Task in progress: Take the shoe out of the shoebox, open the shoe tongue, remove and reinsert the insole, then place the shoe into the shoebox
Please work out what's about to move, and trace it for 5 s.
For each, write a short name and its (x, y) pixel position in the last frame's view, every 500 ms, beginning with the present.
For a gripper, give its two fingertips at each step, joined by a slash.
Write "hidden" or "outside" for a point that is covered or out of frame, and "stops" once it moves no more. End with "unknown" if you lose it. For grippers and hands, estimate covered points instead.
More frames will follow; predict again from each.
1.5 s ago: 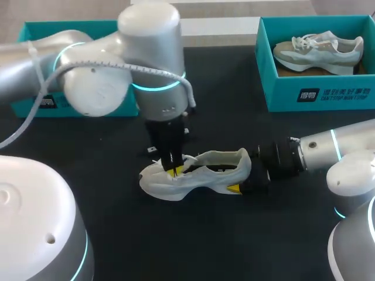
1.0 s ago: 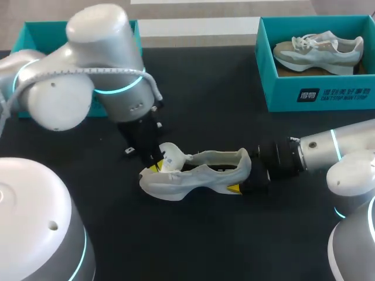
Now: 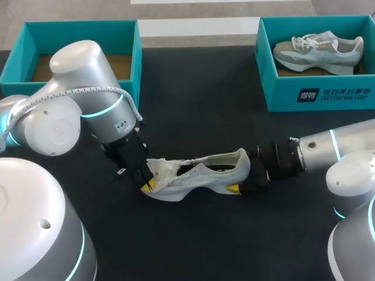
robot's left gripper: (148, 192)/(149, 191) (140, 195)/(156, 182) (136, 185)/(165, 165) (141, 152)/(174, 142) (151, 135)/(182, 139) (171, 131)/(178, 138) (176, 134)/(176, 135) (197, 139)/(197, 140) (210, 155)/(210, 156) (214, 161)/(214, 161) (216, 167)/(216, 168)

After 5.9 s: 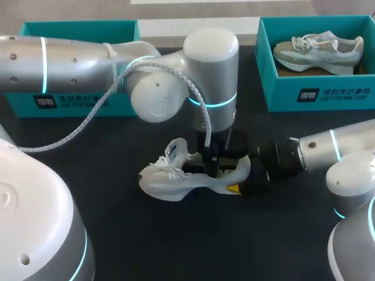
blue and black insole: (196, 176) (196, 176) (196, 175) (197, 170) (199, 167) (201, 165) (203, 163) (204, 164) stops
robot's left gripper: (213, 175)/(212, 181) (212, 178)/(211, 185) (211, 179)/(211, 180) (205, 169)/(205, 169) (201, 162)/(201, 163) (209, 157)/(209, 158) (218, 158)/(218, 159) (222, 155)/(220, 167) (220, 156)/(220, 168) (223, 157)/(223, 170) (225, 161)/(225, 163)

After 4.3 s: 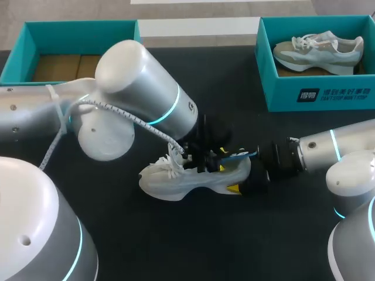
blue and black insole: (207, 164) (206, 163) (210, 159) (222, 145) (232, 120) (230, 100) (228, 95) (232, 89) (237, 89) (243, 95) (247, 101)
robot's left gripper: (221, 157)/(221, 171) (224, 158)/(225, 169) (228, 159)/(229, 160) (239, 143)/(239, 144) (246, 114)/(246, 115) (236, 90)/(236, 91) (236, 89)/(236, 91) (242, 74)/(242, 75) (244, 70)/(245, 71) (245, 72)/(245, 72) (257, 72)/(257, 72)

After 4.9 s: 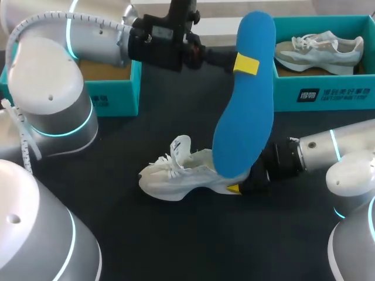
blue and black insole: (247, 99) (244, 110) (241, 117) (239, 119) stops
robot's left gripper: (257, 71)/(257, 70) (253, 79)/(253, 78) (247, 86)/(247, 85) stops
robot's right gripper: (227, 190)/(226, 167) (227, 190)/(226, 167) (227, 190)/(226, 167) (227, 190)/(226, 167) (226, 193)/(225, 167) (228, 192)/(227, 165) (235, 188)/(234, 161) (239, 183)/(238, 156) stops

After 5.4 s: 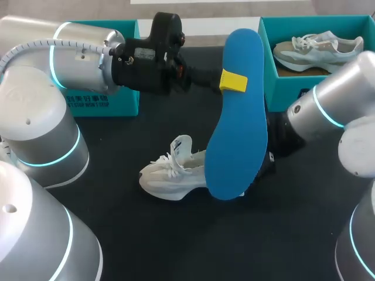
white sneaker: (195, 175) (195, 175) (195, 175) (195, 175) (195, 175) (195, 175) (193, 167) (191, 160) (193, 160) (194, 159) (196, 159)
robot's right gripper: (244, 181)/(242, 154) (244, 173)/(240, 146) (237, 174)/(234, 146) (233, 173)/(231, 145) (222, 168)/(218, 142) (212, 167)/(211, 156) (210, 164)/(210, 163) (212, 162)/(212, 161) (218, 159)/(218, 159) (217, 161)/(218, 161) (211, 168)/(211, 168)

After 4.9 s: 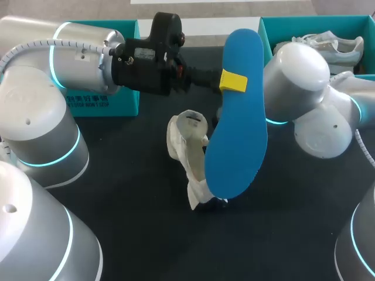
blue and black insole: (238, 120) (238, 120) (238, 120) (238, 120) (238, 120) (238, 120) (238, 120) (238, 120) (238, 120) (236, 115) (228, 108)
robot's left gripper: (246, 88)/(246, 87) (246, 88)/(246, 87) (246, 88)/(246, 87) (246, 88)/(246, 87) (246, 88)/(246, 87) (246, 88)/(246, 87) (246, 88)/(246, 87) (246, 88)/(246, 87) (246, 88)/(246, 87) (246, 88)/(246, 87) (233, 91)/(232, 91)
robot's right gripper: (211, 168)/(212, 168) (209, 172)/(210, 172) (197, 171)/(214, 171) (206, 161)/(229, 162) (209, 147)/(229, 155) (226, 127)/(237, 144) (230, 125)/(238, 143) (246, 103)/(245, 126) stops

